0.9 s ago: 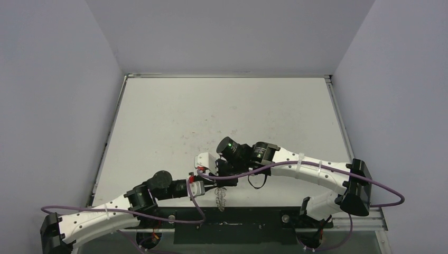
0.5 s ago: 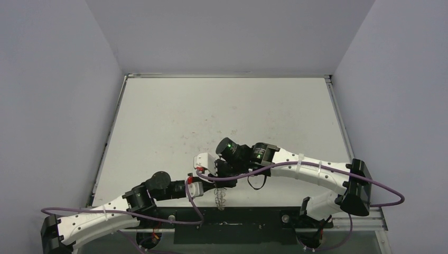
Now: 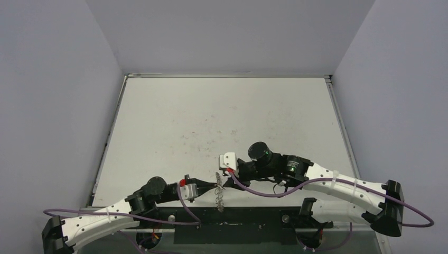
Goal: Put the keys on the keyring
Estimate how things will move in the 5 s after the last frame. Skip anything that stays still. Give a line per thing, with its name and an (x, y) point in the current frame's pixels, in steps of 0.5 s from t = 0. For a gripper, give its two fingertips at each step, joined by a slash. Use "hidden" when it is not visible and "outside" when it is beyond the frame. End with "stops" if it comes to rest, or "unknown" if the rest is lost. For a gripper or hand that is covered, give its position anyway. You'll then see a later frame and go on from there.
metal keyring disc with small rings: (220, 192) (222, 190) (225, 181) (228, 171) (225, 155) (219, 139) stops
key with black tag: hidden hidden hidden hidden (235, 153) (237, 139) (240, 136) stops
robot's left gripper: (218, 185)/(218, 185) (218, 182)/(218, 182) (217, 181)/(218, 183) (208, 168)/(215, 193) (204, 164)/(215, 184) (199, 159)/(214, 172) (161, 142)/(180, 143) (150, 142)/(169, 141) (151, 138)/(169, 139) (148, 132)/(166, 132) (145, 133)/(164, 131)
robot's right gripper: (223, 184)/(223, 177) (216, 184)/(215, 179) (216, 179)/(216, 179) (228, 167)/(228, 167) (233, 143)/(233, 143) (233, 125)/(243, 120) (282, 127)/(302, 127) (287, 136)/(307, 137) (287, 131)/(306, 133) stops

